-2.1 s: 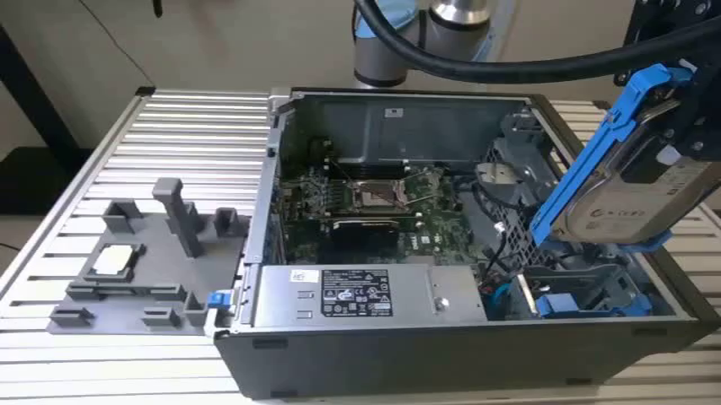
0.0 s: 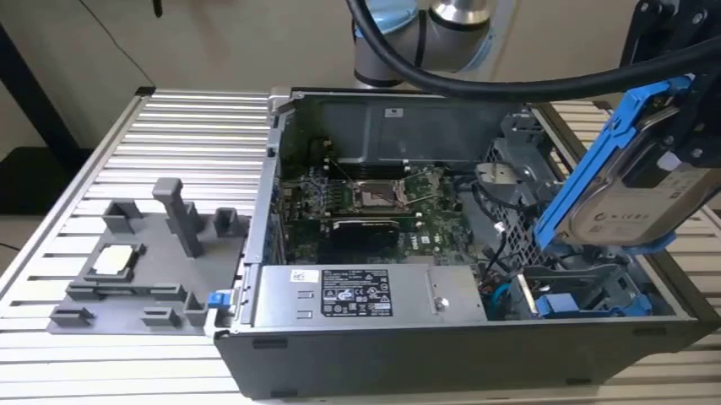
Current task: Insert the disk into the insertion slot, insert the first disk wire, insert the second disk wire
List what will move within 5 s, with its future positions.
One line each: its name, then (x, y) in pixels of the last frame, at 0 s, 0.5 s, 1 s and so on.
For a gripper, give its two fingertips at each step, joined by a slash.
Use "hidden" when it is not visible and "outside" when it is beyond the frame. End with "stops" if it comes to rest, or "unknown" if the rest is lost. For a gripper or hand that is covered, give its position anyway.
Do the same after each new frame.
hard disk in blue caddy: (656, 172) (652, 175) (651, 178) (649, 181) (648, 183) (645, 187) (643, 191) (641, 196) (639, 201) (637, 206) (635, 211)
gripper: (618, 163)/(636, 184) (615, 167)/(633, 188) (613, 171)/(630, 192) (612, 174)/(630, 195) (612, 176)/(629, 197) (611, 180)/(628, 201) (611, 184)/(627, 206) (610, 189)/(626, 210) (608, 194)/(624, 215) (606, 199)/(622, 220) (605, 203)/(621, 224)

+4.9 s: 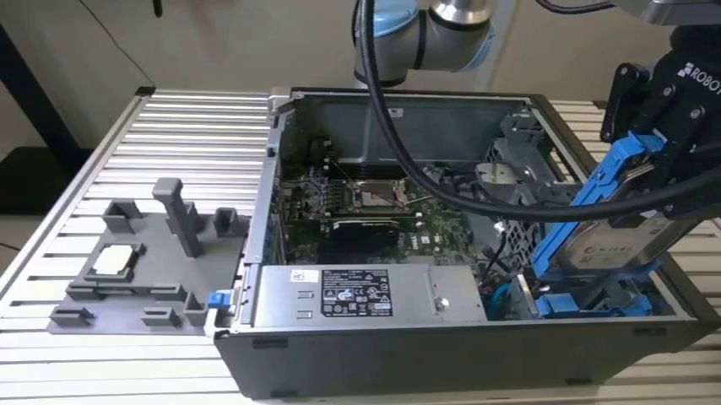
hard disk in blue caddy: (635, 210) (633, 216) (630, 220) (627, 224) (624, 228) (622, 230) (620, 233) (618, 236) (615, 240) (610, 245) (605, 250)
gripper: (605, 202)/(621, 223) (604, 206)/(620, 227) (602, 210)/(617, 231) (598, 212)/(613, 233) (595, 216)/(609, 236) (595, 218)/(608, 239) (593, 220)/(607, 241) (591, 223)/(605, 244) (587, 228)/(601, 249) (583, 234)/(595, 255) (578, 240)/(590, 261)

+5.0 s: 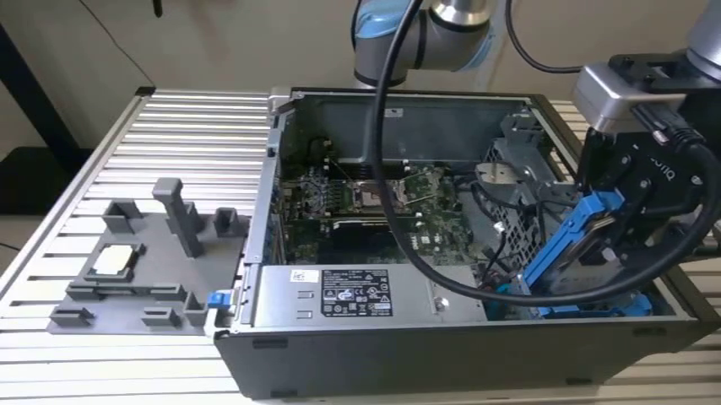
hard disk in blue caddy: (605, 250) (601, 255) (597, 261) (590, 268) (584, 275) (578, 283) (571, 290) stops
gripper: (578, 240)/(590, 261) (575, 245)/(586, 265) (572, 248)/(584, 268) (570, 251)/(581, 271) (568, 253)/(579, 273) (568, 253)/(579, 273) (567, 250)/(582, 277) (572, 242)/(588, 269) (583, 228)/(600, 256) (587, 222)/(605, 249) (599, 221)/(618, 248)

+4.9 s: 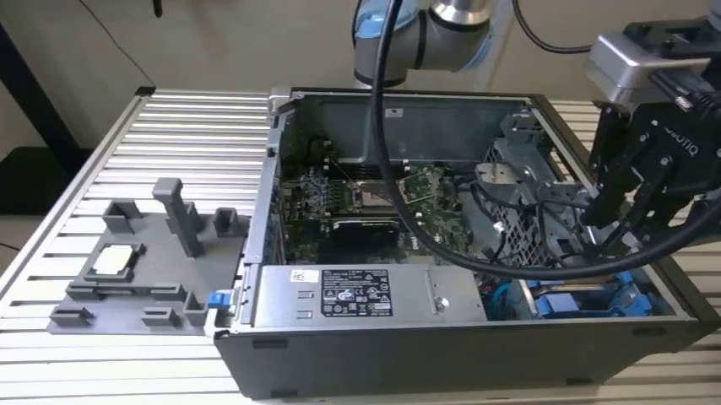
gripper: (596, 221)/(615, 249) (612, 219)/(631, 246) (627, 216)/(648, 243) (624, 212)/(645, 238) (618, 206)/(639, 231) (612, 204)/(633, 228) (605, 204)/(625, 228) (600, 203)/(619, 227) (599, 204)/(618, 228) (599, 204)/(618, 227) (603, 210)/(613, 222)

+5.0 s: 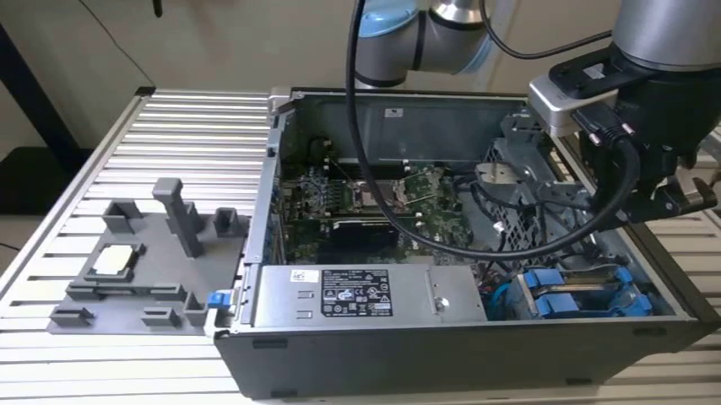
gripper: (603, 210)/(613, 222) (605, 212)/(611, 219) (605, 212)/(611, 219) (604, 214)/(609, 221) (603, 217)/(609, 224) (602, 220)/(607, 227) (602, 223)/(607, 230) (604, 226)/(609, 233) (605, 229)/(611, 237) (607, 233)/(612, 240) (606, 237)/(612, 244)

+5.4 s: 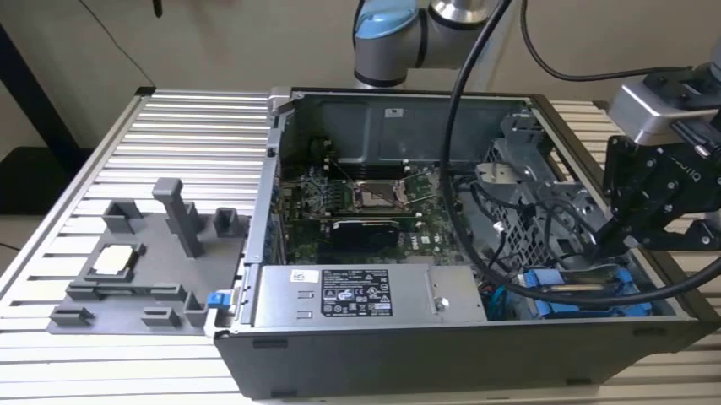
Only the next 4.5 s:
gripper: (606, 240)/(612, 248) (605, 242)/(610, 250) (602, 244)/(607, 251) (601, 247)/(607, 254) stops

